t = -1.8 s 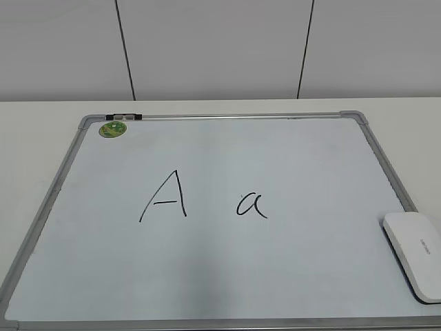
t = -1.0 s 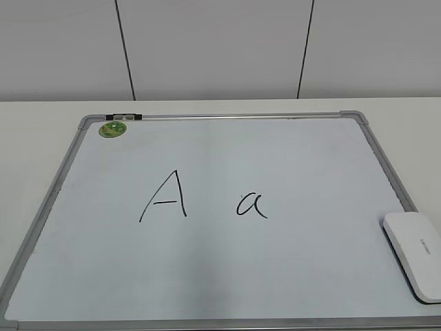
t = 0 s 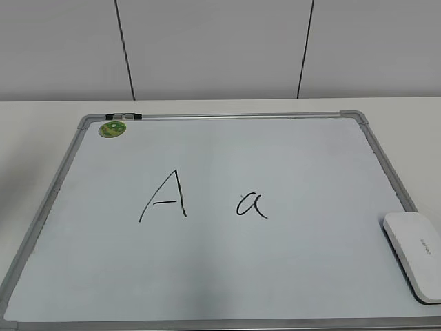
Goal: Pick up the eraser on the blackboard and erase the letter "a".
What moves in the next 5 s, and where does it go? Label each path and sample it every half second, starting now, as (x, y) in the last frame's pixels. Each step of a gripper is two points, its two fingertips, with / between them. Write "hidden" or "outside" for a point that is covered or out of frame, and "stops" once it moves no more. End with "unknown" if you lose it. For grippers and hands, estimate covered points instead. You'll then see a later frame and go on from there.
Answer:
robot's left gripper: outside (10, 133)/(32, 132) (27, 147)/(47, 146) (37, 172)/(56, 172) (45, 179)/(63, 179) (56, 182)/(60, 181) stops
robot's right gripper: outside outside outside outside outside outside outside outside outside (414, 251)/outside (407, 253)/outside

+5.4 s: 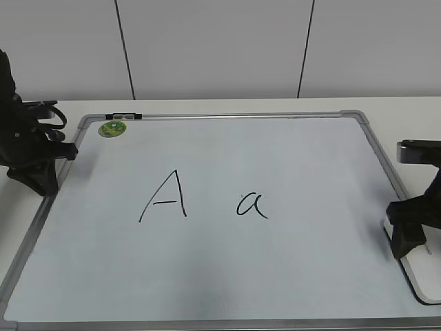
white board eraser: (420, 257) (420, 257) (420, 256) (403, 212) (325, 188) (293, 199) (279, 204) (254, 218) (246, 190) (303, 160) (393, 152)
robot's right gripper: (399, 255)/outside (399, 258)/(439, 258) (400, 257)/(438, 257) (385, 215)/(423, 215) (304, 187)/(336, 181) (274, 199)/(302, 193) (259, 207)/(288, 198) (230, 224)/(259, 212) (204, 206)/(234, 194) (285, 125)/(316, 119) (367, 148)/(403, 147)

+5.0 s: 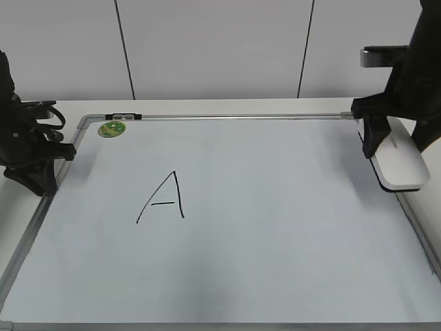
white board eraser: (393, 152) (408, 181) (404, 181) (396, 205) stops
robot's left gripper: (56, 183)/(63, 182) (56, 183)/(63, 182) (56, 183)/(63, 182) (56, 183)/(63, 182) (56, 183)/(63, 182) (55, 180)/(64, 180) (16, 133)/(58, 133) outside/(21, 96) outside outside outside
robot's right gripper: (367, 148)/(403, 147) (387, 182)/(424, 181) (381, 180)/(417, 179) (375, 205)/(410, 204) (372, 206)/(407, 206) (364, 193)/(408, 192) (367, 168)/(410, 168) (381, 156)/(421, 158) (406, 164)/outside outside outside

